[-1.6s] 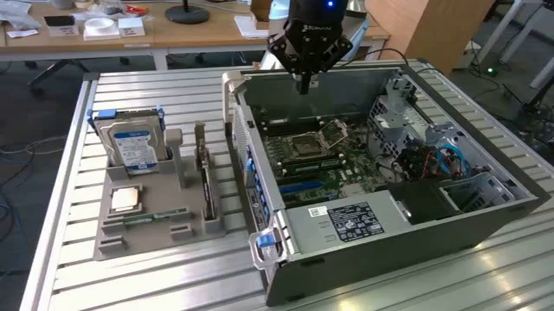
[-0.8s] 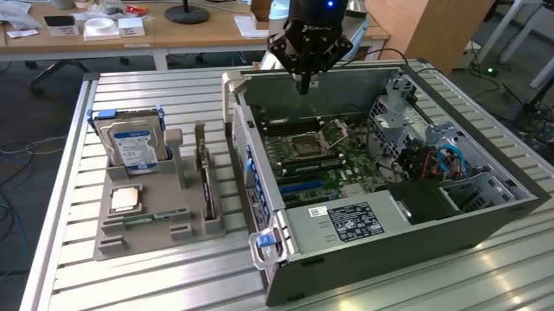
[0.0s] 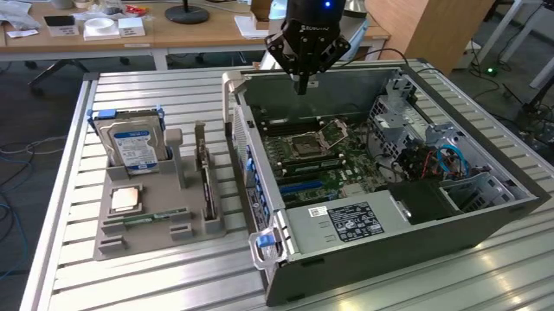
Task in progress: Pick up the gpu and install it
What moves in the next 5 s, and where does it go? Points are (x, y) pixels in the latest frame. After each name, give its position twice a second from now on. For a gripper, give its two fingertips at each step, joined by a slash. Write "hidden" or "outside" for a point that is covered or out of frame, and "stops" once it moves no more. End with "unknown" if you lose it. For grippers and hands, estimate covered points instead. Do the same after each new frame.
gripper: (297, 93)/(297, 93) (291, 94)/(291, 94) (286, 95)/(286, 95) (280, 96)/(280, 96) (274, 96)/(273, 96) (267, 97)/(266, 97) (260, 98)/(259, 98) (253, 99)/(252, 99) (245, 100)/(245, 100) (237, 101)/(237, 101) (228, 102)/(228, 102)

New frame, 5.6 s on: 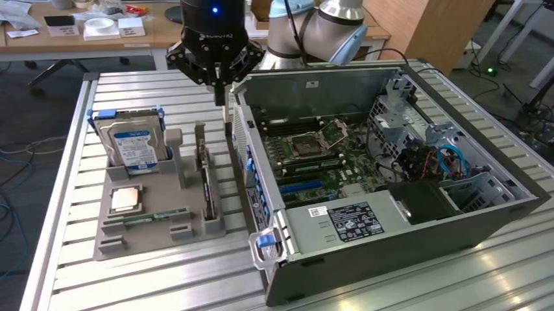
gripper: (218, 104)/(218, 104) (212, 105)/(212, 105) (205, 106)/(205, 106) (198, 107)/(197, 107) (195, 108)/(195, 108) (195, 108)/(194, 108) (193, 108)/(193, 108) (193, 109)/(193, 109) (194, 112)/(193, 112) (194, 115)/(194, 115) (195, 118)/(194, 118)

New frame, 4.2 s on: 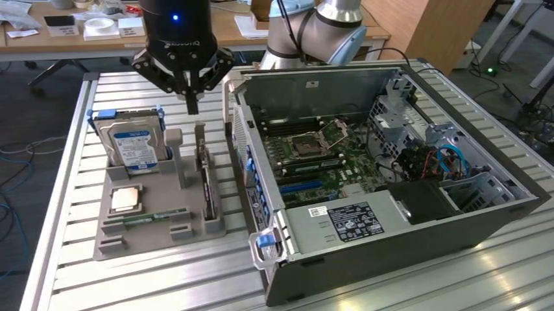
gripper: (194, 113)/(193, 113) (194, 116)/(194, 116) (195, 119)/(194, 119) (195, 121)/(194, 121) (195, 121)/(194, 121) (195, 123)/(195, 123) (196, 126)/(195, 126) stops

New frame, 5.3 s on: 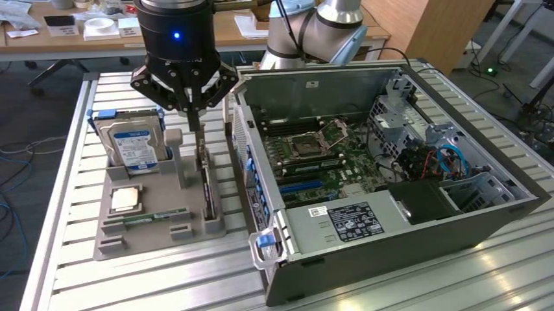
gripper: (196, 129)/(195, 129) (203, 128)/(187, 129) (206, 128)/(184, 129) (207, 129)/(184, 131) (207, 134)/(185, 135) (207, 138)/(186, 140) (208, 142)/(186, 144) (208, 146)/(187, 148) stops

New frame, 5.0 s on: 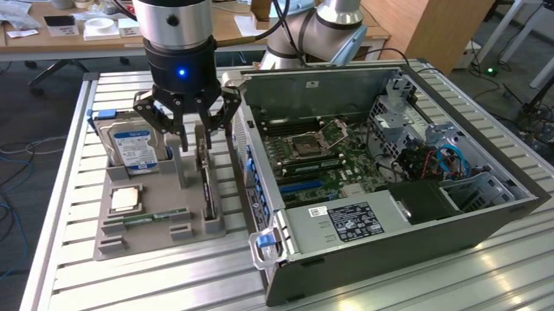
gripper: (208, 147)/(187, 148) (208, 148)/(187, 150) (208, 152)/(188, 154) (209, 156)/(189, 158) (209, 159)/(189, 161) (209, 161)/(189, 163) (210, 163)/(190, 165) (211, 163)/(191, 165) (213, 164)/(193, 166) (214, 167)/(195, 169) (216, 168)/(196, 170)

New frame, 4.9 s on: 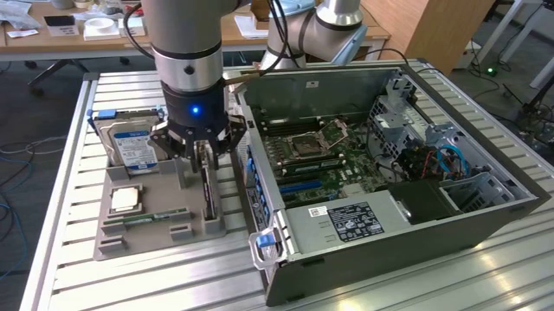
gripper: (216, 167)/(196, 169) (216, 170)/(197, 172) (216, 172)/(197, 174) (216, 173)/(197, 175) (216, 176)/(198, 178) (216, 177)/(197, 179) (216, 180)/(198, 182) stops

